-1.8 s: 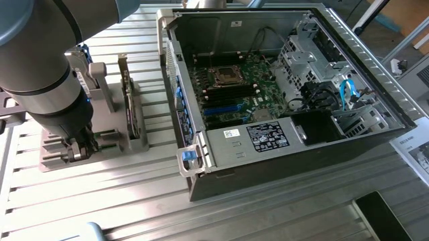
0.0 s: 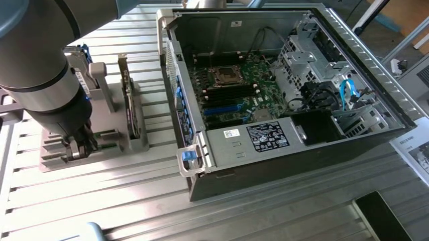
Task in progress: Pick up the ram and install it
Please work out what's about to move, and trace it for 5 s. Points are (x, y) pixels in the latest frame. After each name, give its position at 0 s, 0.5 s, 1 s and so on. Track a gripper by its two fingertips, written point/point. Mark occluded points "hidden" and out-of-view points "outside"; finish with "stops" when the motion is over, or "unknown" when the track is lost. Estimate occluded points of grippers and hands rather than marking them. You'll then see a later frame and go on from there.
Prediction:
green RAM stick: (80, 153) (79, 151) (78, 150) (77, 149) (75, 147) (74, 145) (72, 143) (71, 142) (70, 141) (69, 139) (67, 137)
gripper: (78, 166)/(77, 166) (77, 164)/(76, 165) (76, 163)/(75, 163) (75, 161)/(74, 162) (73, 159)/(73, 160) (72, 157)/(72, 158) (70, 154)/(70, 155) (69, 153)/(69, 154) (69, 151)/(68, 152) (67, 150)/(67, 150) (66, 147)/(66, 148)

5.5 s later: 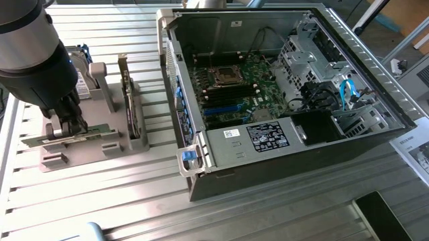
green RAM stick: (66, 135) (64, 133) (63, 131) (61, 130) (60, 128) (58, 126) (56, 124) (54, 122) (53, 119) (51, 117) (49, 115)
gripper: (65, 145)/(64, 146) (63, 142)/(62, 143) (62, 140)/(61, 141) (60, 138)/(59, 139) (58, 136)/(58, 137) (57, 134)/(56, 135) (55, 132)/(55, 133) (53, 129)/(53, 130) (52, 127)/(51, 128) (50, 124)/(49, 125) (48, 122)/(48, 123)

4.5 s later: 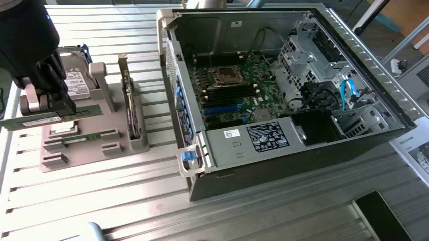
green RAM stick: (51, 117) (49, 115) (47, 113) (46, 110) (44, 109) (43, 107) (43, 107) (43, 107) (45, 107) (50, 106) (53, 105)
gripper: (50, 124)/(49, 125) (48, 122)/(48, 123) (47, 120)/(46, 120) (44, 116)/(44, 117) (43, 114)/(42, 115) (42, 112)/(41, 113) (41, 112)/(41, 113) (41, 112)/(41, 113) (43, 112)/(42, 113) (47, 112)/(47, 113) (52, 112)/(52, 113)

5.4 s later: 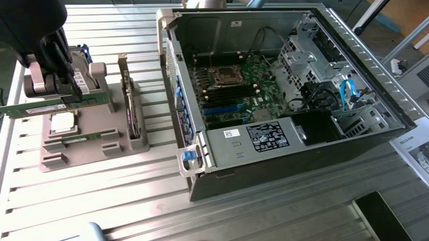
green RAM stick: (56, 105) (55, 104) (54, 104) (53, 103) (52, 102) (52, 101) (55, 100) (57, 100) (60, 99) (66, 99) (71, 98)
gripper: (53, 113)/(52, 113) (52, 112)/(52, 113) (51, 110)/(51, 111) (50, 109)/(49, 110) (49, 107)/(48, 108) (49, 107)/(49, 108) (51, 107)/(50, 108) (53, 107)/(52, 108) (57, 107)/(56, 108) (60, 108)/(60, 108) (64, 108)/(64, 109)

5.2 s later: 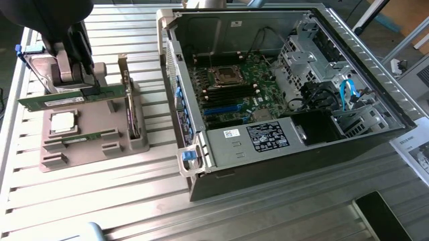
green RAM stick: (73, 98) (78, 97) (85, 97) (92, 96) (97, 95) (101, 94) (106, 94) (112, 93) (117, 93) (122, 92) (127, 92)
gripper: (67, 108)/(66, 109) (72, 108)/(71, 109) (76, 108)/(75, 109) (82, 108)/(82, 109) (87, 108)/(87, 109) (91, 108)/(91, 109) (95, 108)/(94, 109) (99, 108)/(99, 109) (104, 109)/(103, 110) (108, 109)/(107, 110) (113, 109)/(113, 110)

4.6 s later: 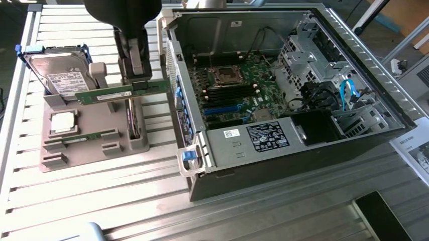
green RAM stick: (123, 92) (128, 92) (134, 91) (139, 90) (145, 90) (152, 89) (159, 88) (167, 87) (175, 86) (181, 85) (188, 85)
gripper: (109, 109)/(108, 110) (114, 109)/(114, 110) (118, 109)/(118, 110) (123, 109)/(122, 110) (129, 109)/(129, 110) (136, 109)/(136, 110) (142, 109)/(142, 110) (147, 110)/(147, 110) (157, 110)/(157, 111) (163, 110)/(163, 111) (169, 110)/(169, 111)

